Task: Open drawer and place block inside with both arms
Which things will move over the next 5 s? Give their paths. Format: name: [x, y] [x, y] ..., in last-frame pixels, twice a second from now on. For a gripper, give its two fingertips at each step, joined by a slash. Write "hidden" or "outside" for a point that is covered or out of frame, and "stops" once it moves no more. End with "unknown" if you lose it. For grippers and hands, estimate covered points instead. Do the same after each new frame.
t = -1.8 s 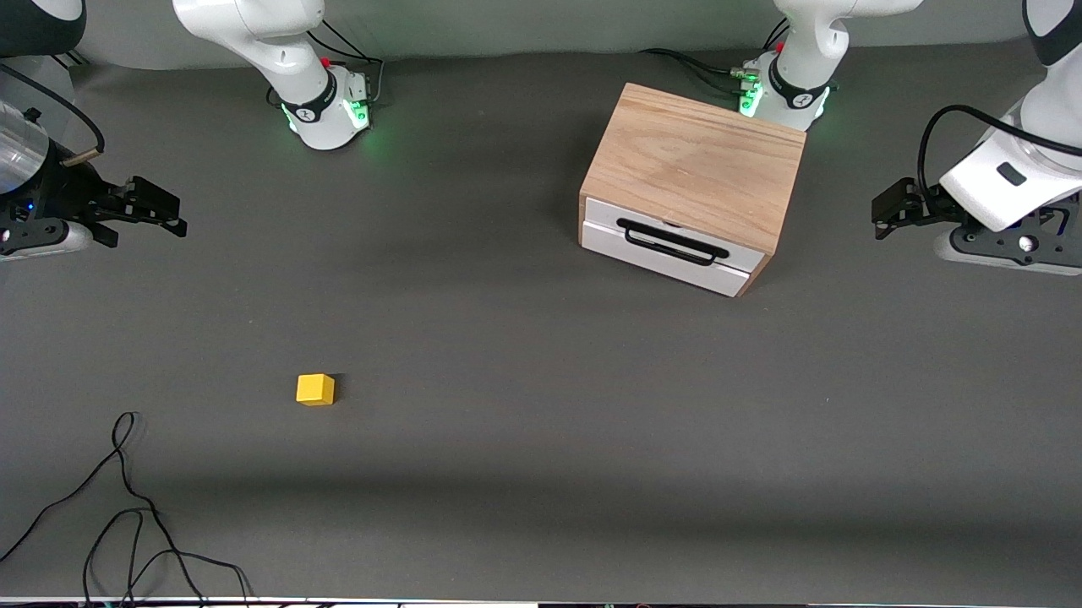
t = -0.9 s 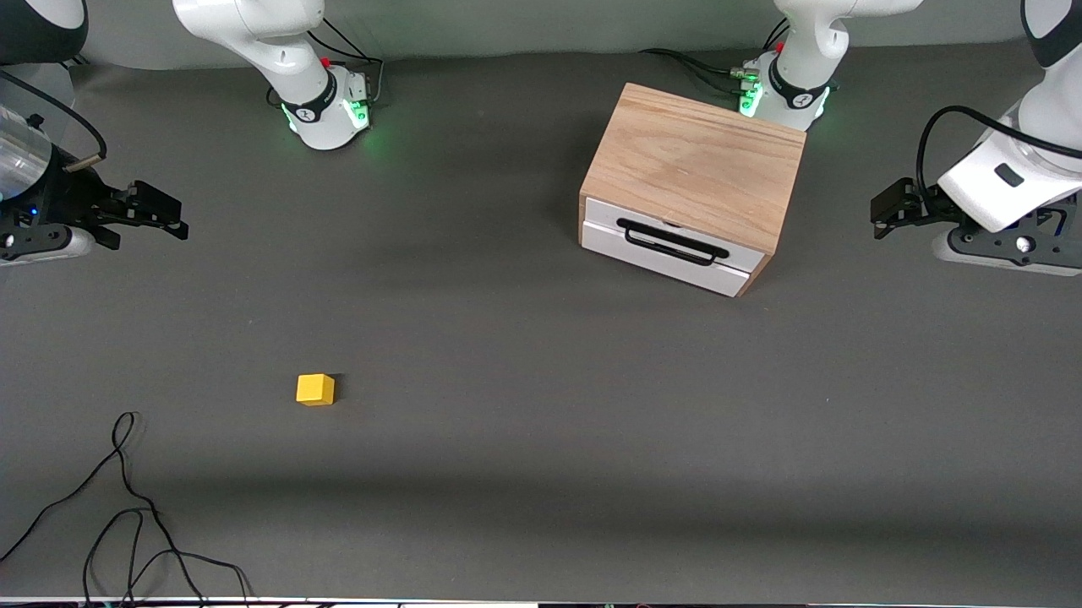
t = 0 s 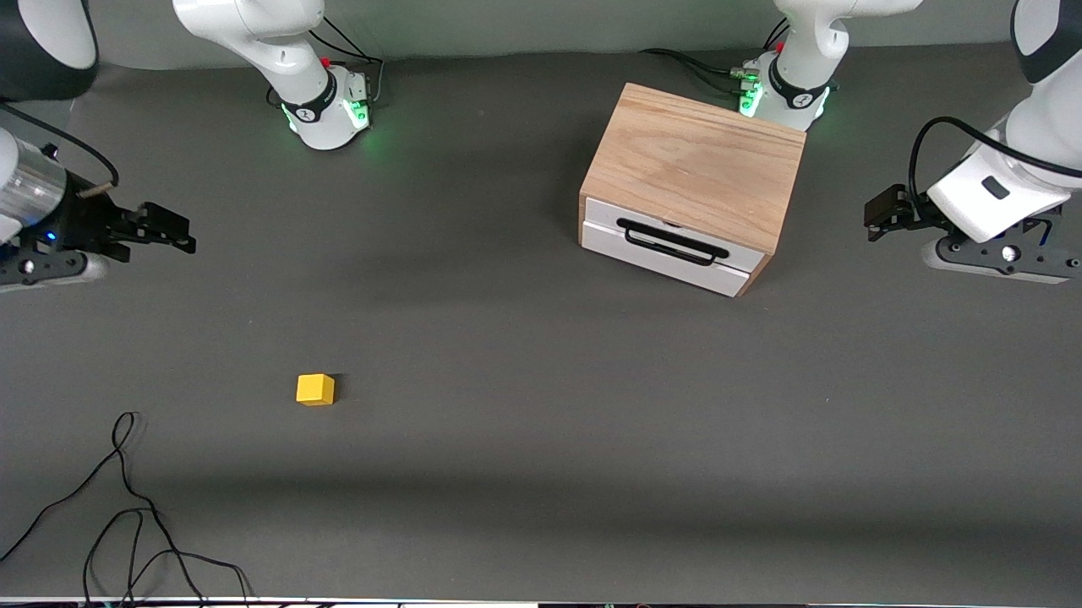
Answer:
robot's left gripper: [874, 235]/[949, 244] [873, 234]/[948, 243] [880, 238]/[933, 244] [850, 244]/[866, 243] [743, 245]/[759, 238] [677, 263]/[704, 243] [671, 278]/[703, 239] [661, 280]/[689, 240] [656, 284]/[681, 243] [654, 292]/[677, 250] [659, 303]/[683, 262]
robot's right gripper: [131, 255]/[191, 247] [141, 284]/[201, 276] [142, 288]/[202, 281] [149, 309]/[208, 302] [151, 316]/[210, 309] [154, 319]/[212, 312] [154, 319]/[213, 312] [154, 319]/[213, 312] [154, 319]/[213, 312] [179, 344]/[234, 338] [220, 368]/[271, 361]

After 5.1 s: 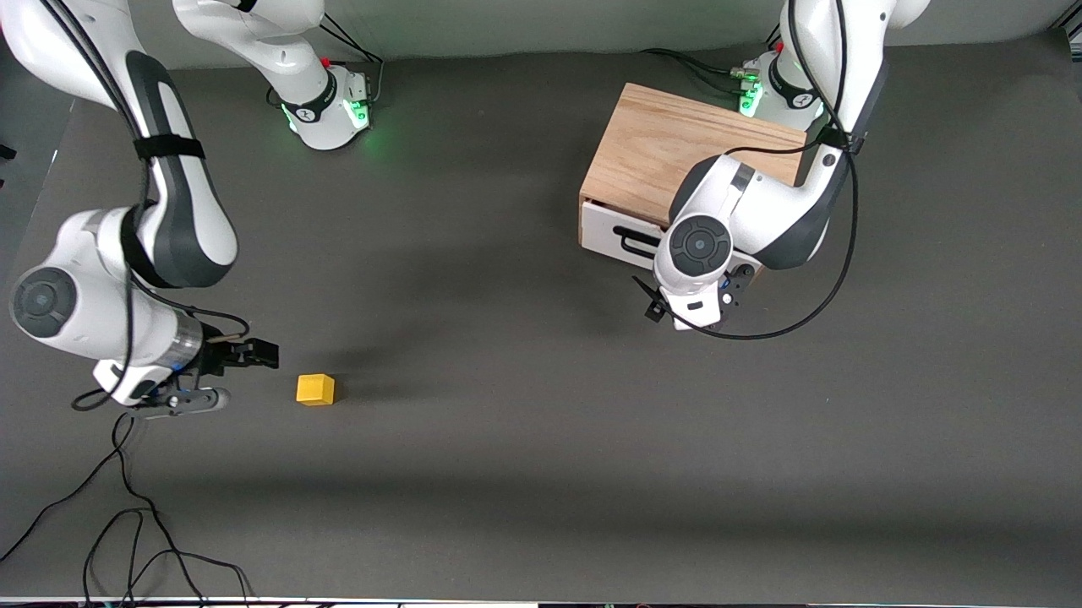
yellow block: [314, 390] [314, 390] [314, 390] [314, 390] [314, 390] [314, 390] [329, 388] [441, 333] [532, 286] [593, 254] [628, 239]
white-fronted drawer with black handle: [670, 240] [666, 250] [664, 255] [663, 260] stops
robot's left gripper: [659, 306]/[684, 265] [652, 322]/[677, 282] [646, 338]/[673, 299] [640, 344]/[669, 307] [647, 316]/[683, 276] [723, 278]/[787, 260] [816, 274]/[891, 274] [848, 277]/[926, 278] [854, 275]/[931, 276] [860, 253]/[939, 254] [890, 257]/[969, 254]
robot's right gripper: [225, 370]/[275, 364] [247, 383]/[295, 376] [248, 385]/[295, 379] [246, 387]/[295, 381] [262, 396]/[310, 389] [289, 394]/[331, 388] [307, 393]/[333, 390] [421, 332]/[451, 336] [574, 249]/[605, 254] [612, 241]/[640, 249] [617, 238]/[644, 247]

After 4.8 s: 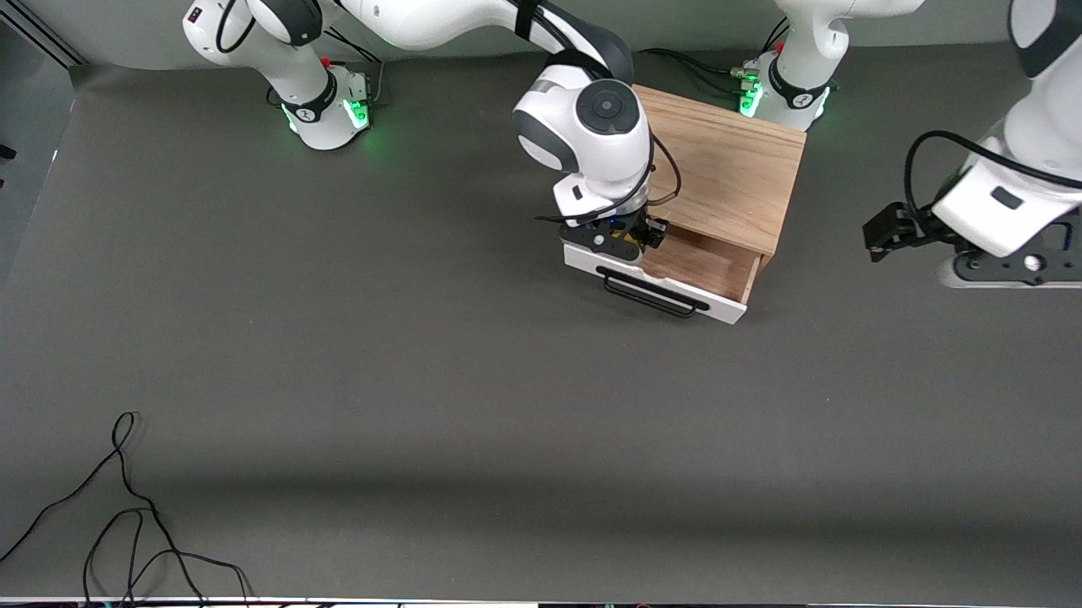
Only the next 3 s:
robot's right gripper: [614, 239]/[641, 248] [617, 238]/[643, 247] [614, 226]/[662, 239] [538, 235]/[594, 249] [301, 265]/[360, 273] [159, 252]/[213, 259] [151, 259]/[207, 262]

